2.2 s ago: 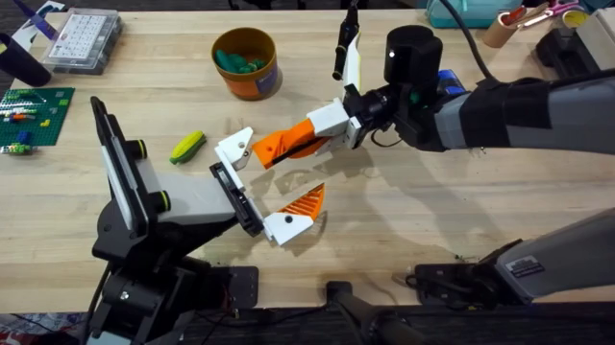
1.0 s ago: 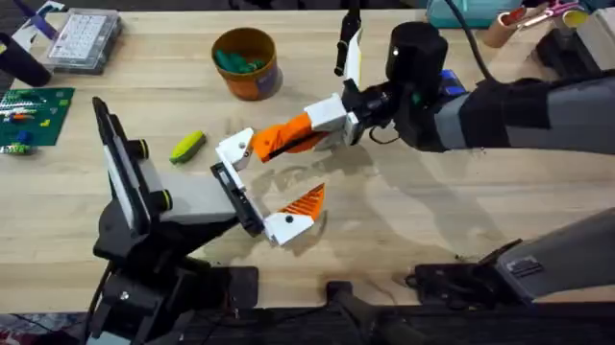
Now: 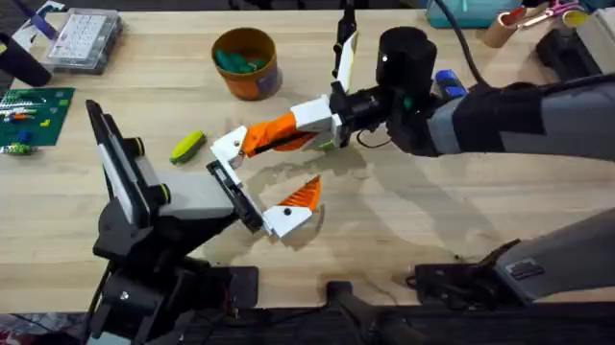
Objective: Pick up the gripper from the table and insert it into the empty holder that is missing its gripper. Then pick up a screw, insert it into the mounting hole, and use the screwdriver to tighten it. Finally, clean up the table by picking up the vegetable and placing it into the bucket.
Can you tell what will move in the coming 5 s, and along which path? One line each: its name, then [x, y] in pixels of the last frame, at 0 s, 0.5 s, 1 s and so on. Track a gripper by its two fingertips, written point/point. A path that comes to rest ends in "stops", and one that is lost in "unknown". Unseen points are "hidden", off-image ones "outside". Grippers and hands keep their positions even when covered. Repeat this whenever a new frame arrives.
orange gripper finger: [266, 136] [267, 137] [267, 138] [264, 140] [261, 142] [259, 143] stops
robot's right gripper: [271, 139]/[271, 139] [274, 143]/[274, 143] [272, 141]/[272, 141] [271, 140]/[271, 140] [265, 138]/[265, 138] [258, 143]/[258, 143] [254, 142]/[254, 142] [253, 140]/[253, 140] [250, 136]/[255, 143] [248, 133]/[257, 144] [248, 131]/[258, 144]

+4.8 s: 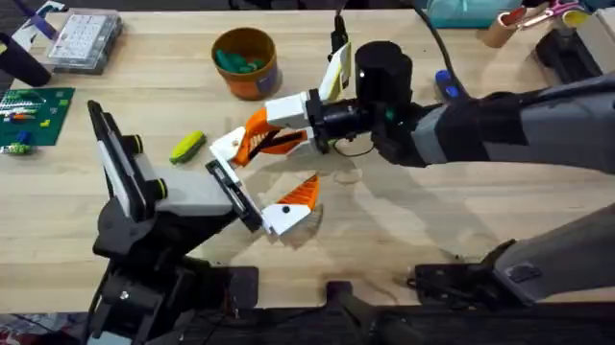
orange gripper finger: [255, 143] [255, 143] [255, 143] [258, 144] [262, 146] [267, 149] [269, 150] [268, 150] [267, 150] [262, 147] [255, 143]
robot's left gripper: [284, 137]/[319, 177] [284, 137]/[319, 177] [285, 137]/[319, 178] [286, 138]/[320, 180] [297, 147]/[327, 195] [298, 149]/[328, 197] [299, 149]/[328, 197] [299, 149]/[328, 197] [298, 149]/[328, 197] [288, 140]/[322, 182] [277, 131]/[315, 169]
robot's right gripper: [248, 131]/[258, 144] [247, 130]/[259, 145] [247, 129]/[259, 145] [247, 130]/[262, 150] [244, 123]/[262, 148] [254, 127]/[268, 152] [274, 135]/[286, 162] [283, 132]/[289, 149] [287, 141]/[287, 141] [275, 137]/[275, 137] [262, 131]/[262, 131]

